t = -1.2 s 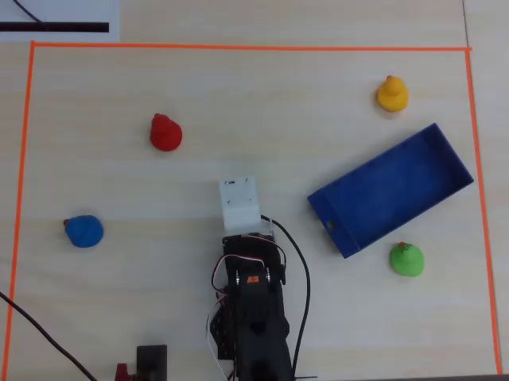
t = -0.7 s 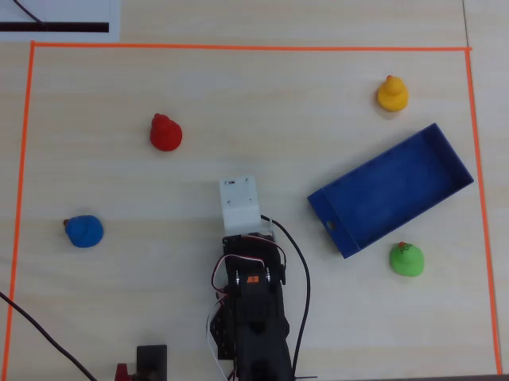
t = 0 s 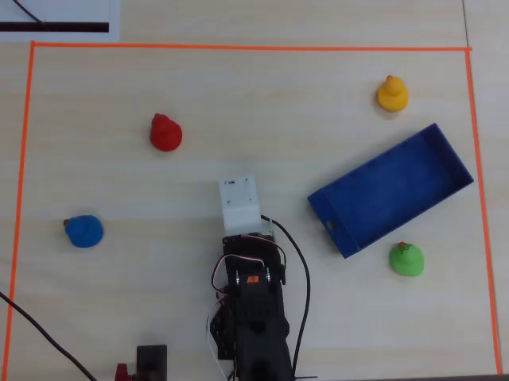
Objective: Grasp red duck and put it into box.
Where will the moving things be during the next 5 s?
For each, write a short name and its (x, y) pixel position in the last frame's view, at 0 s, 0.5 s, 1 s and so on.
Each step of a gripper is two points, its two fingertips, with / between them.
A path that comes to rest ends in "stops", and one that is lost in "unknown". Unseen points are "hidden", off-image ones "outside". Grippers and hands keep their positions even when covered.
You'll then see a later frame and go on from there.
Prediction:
gripper: (248, 237)/(244, 238) (248, 237)/(244, 238) (248, 237)/(244, 238) (248, 233)/(248, 233) (202, 163)/(182, 172) (160, 121)/(127, 132) (172, 111)/(139, 118) (175, 114)/(143, 121) (177, 113)/(167, 115) (199, 108)/(194, 108) (369, 107)/(364, 103)

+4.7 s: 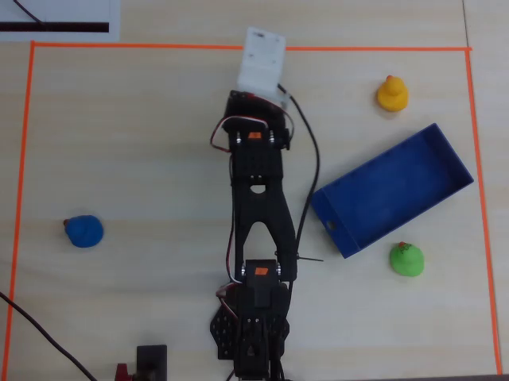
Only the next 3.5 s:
gripper: (245, 99)/(239, 98) (437, 155)/(433, 150) (418, 195)/(415, 191) (419, 190)/(409, 178) (407, 169)/(399, 160) (249, 194)/(249, 194) (246, 232)/(246, 232) (250, 236)/(248, 237)

